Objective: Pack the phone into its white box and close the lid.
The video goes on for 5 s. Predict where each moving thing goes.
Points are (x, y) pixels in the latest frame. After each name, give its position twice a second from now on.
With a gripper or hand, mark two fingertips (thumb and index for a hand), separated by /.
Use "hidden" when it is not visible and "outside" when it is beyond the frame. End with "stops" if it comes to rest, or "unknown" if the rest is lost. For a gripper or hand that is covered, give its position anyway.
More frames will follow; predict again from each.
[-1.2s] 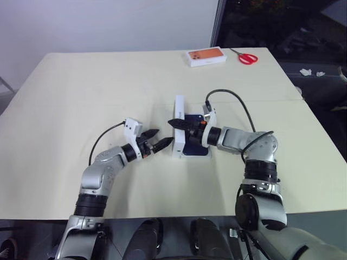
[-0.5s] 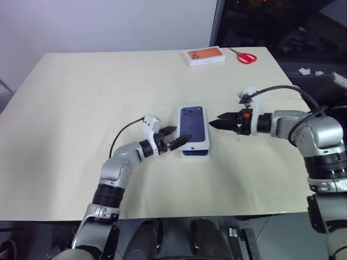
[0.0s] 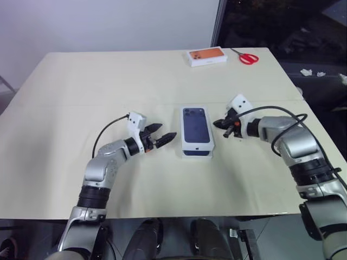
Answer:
left gripper: (177, 133)/(163, 124) (179, 133)/(171, 128) (182, 134)/(180, 133) (182, 138)/(180, 137) (180, 135)/(178, 134) (180, 133)/(178, 132) (181, 135)/(179, 134) (182, 140)/(180, 138) stops
right gripper: (213, 123)/(215, 123) (213, 125)/(214, 125) (213, 127)/(214, 127) (212, 133)/(214, 132) (212, 133)/(214, 132) (211, 130)/(213, 130) (209, 128)/(211, 128) (208, 133)/(210, 132) (208, 136)/(210, 135) (212, 135)/(214, 134) (217, 135)/(218, 135)

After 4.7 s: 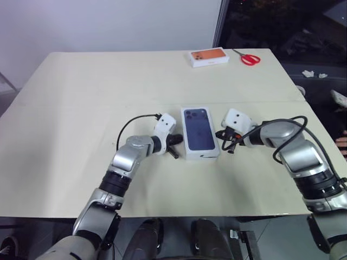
white box lid with blue phone picture: (200, 132) (199, 132) (198, 132) (198, 132) (200, 132) (202, 134) (201, 136) (201, 139) stops
left gripper: (184, 138)/(182, 136) (182, 137)/(179, 136) (177, 132)/(175, 131) (182, 135)/(179, 134) (183, 134)/(181, 133) (185, 132)/(183, 130) (185, 135)/(183, 134) (186, 139)/(184, 138) (197, 132)/(195, 131) (174, 145)/(168, 139) (147, 142)/(135, 129)
right gripper: (215, 134)/(216, 134) (218, 136)/(220, 135) (220, 129)/(222, 129) (215, 128)/(217, 128) (215, 133)/(216, 133) (216, 134)/(218, 134) (216, 138)/(218, 138) (215, 140)/(217, 139) (206, 135)/(208, 134) (208, 151)/(212, 142) (213, 144)/(220, 124)
human hand: (343, 132)/(336, 140) outside (335, 96)/(331, 101) (338, 94)/(332, 99) outside outside outside outside (342, 91)/(337, 99) (339, 84)/(329, 95) (345, 87)/(338, 94)

